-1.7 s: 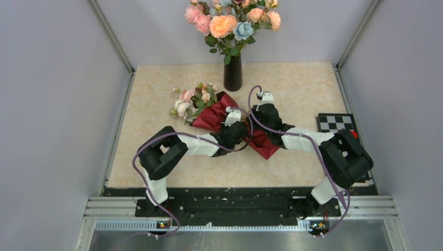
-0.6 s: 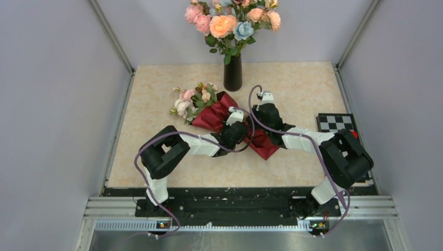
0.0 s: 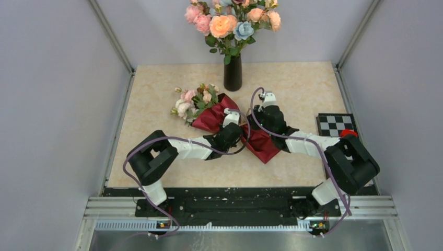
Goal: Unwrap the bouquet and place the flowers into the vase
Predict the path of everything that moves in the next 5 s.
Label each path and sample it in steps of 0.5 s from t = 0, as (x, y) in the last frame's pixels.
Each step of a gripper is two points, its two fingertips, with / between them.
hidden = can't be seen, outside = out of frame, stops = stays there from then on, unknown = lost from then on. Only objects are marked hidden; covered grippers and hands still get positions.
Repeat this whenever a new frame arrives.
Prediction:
tan ribbon: (242, 128) (240, 131) (237, 134) (233, 137) (232, 138) (231, 139) stops
robot's left gripper: (231, 136)/(231, 136) (230, 141)/(230, 141) (228, 143)/(228, 143) (226, 144)/(226, 144) (224, 144)/(224, 144) (221, 147)/(221, 147) (221, 145)/(221, 145) (213, 152)/(213, 152) (208, 150)/(208, 150) (200, 148)/(200, 148) (195, 148)/(195, 148)
robot's right gripper: (248, 116)/(248, 116) (251, 115)/(251, 115) (252, 116)/(252, 116) (255, 118)/(255, 118) (260, 119)/(260, 119) (263, 118)/(263, 118) (266, 117)/(266, 117) (272, 117)/(272, 117) (274, 117)/(274, 117) (276, 117)/(276, 117) (280, 114)/(280, 114)

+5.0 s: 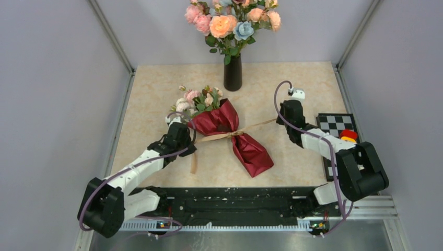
robot's left gripper: (195, 148)/(195, 148) (193, 149)/(193, 149) (191, 148)/(191, 148) (187, 148)/(187, 148) (182, 148)/(182, 148) (176, 147)/(176, 147) (163, 151)/(179, 141) (183, 143)/(197, 135) (209, 143)/(223, 137) (214, 139)/(227, 133) (212, 139)/(225, 132)
robot's right gripper: (281, 113)/(281, 113) (290, 113)/(290, 113) (297, 113)/(297, 113) (301, 113)/(301, 113) (303, 113)/(303, 113) (306, 113)/(306, 113) (292, 111)/(307, 116) (270, 117)/(283, 118) (244, 144)/(253, 139) (236, 135)/(244, 131) (235, 134)/(241, 130)

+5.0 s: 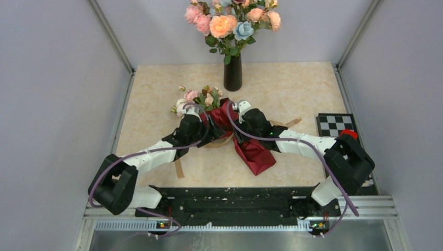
robot's left gripper: (212, 138)/(224, 132) (211, 138)/(221, 133) (211, 136)/(220, 131) (214, 134)/(216, 133) stops

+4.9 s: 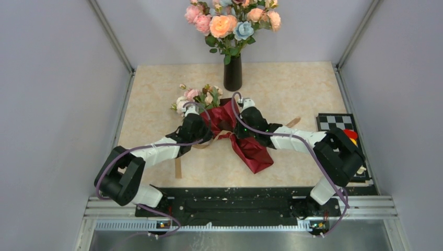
robot's left gripper: (213, 133)/(213, 133) (213, 136)/(213, 136) (206, 135)/(215, 132) (227, 131)/(238, 133) (233, 134)/(239, 135) (232, 137)/(236, 137) (233, 138)/(236, 139) (233, 138)/(237, 139) (235, 137)/(235, 137) (233, 137)/(233, 137) (229, 138)/(229, 138)
robot's right gripper: (235, 130)/(235, 130) (239, 133)/(239, 133) (239, 135)/(239, 135) (240, 135)/(240, 135) (240, 135)/(240, 135) (239, 135)/(239, 135) (239, 135)/(239, 135) (239, 135)/(239, 135) (239, 135)/(239, 135) (240, 134)/(240, 134) (241, 133)/(245, 133)

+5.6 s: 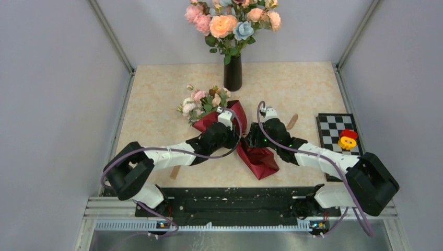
robot's right gripper: (246, 138)/(255, 137) (250, 139)/(251, 139) (249, 138)/(249, 138) (246, 136)/(246, 136) (244, 134)/(244, 134) (243, 133)/(243, 133) (243, 133)/(243, 133) (249, 136)/(249, 136) (250, 138)/(257, 137) (242, 134)/(250, 133) (242, 137)/(247, 135)

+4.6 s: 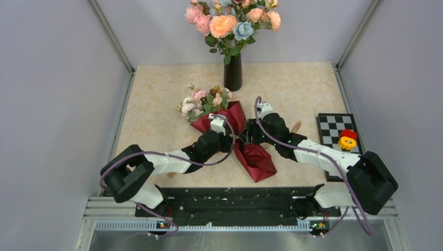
robot's right gripper: (241, 135)/(249, 133) (243, 137)/(246, 136) (245, 138)/(245, 138) (246, 142)/(246, 142) (244, 138)/(246, 138) (234, 131)/(237, 131) (236, 135)/(239, 136) (238, 133)/(241, 134) (238, 134)/(240, 136) (239, 133)/(239, 133) (244, 131)/(244, 131)

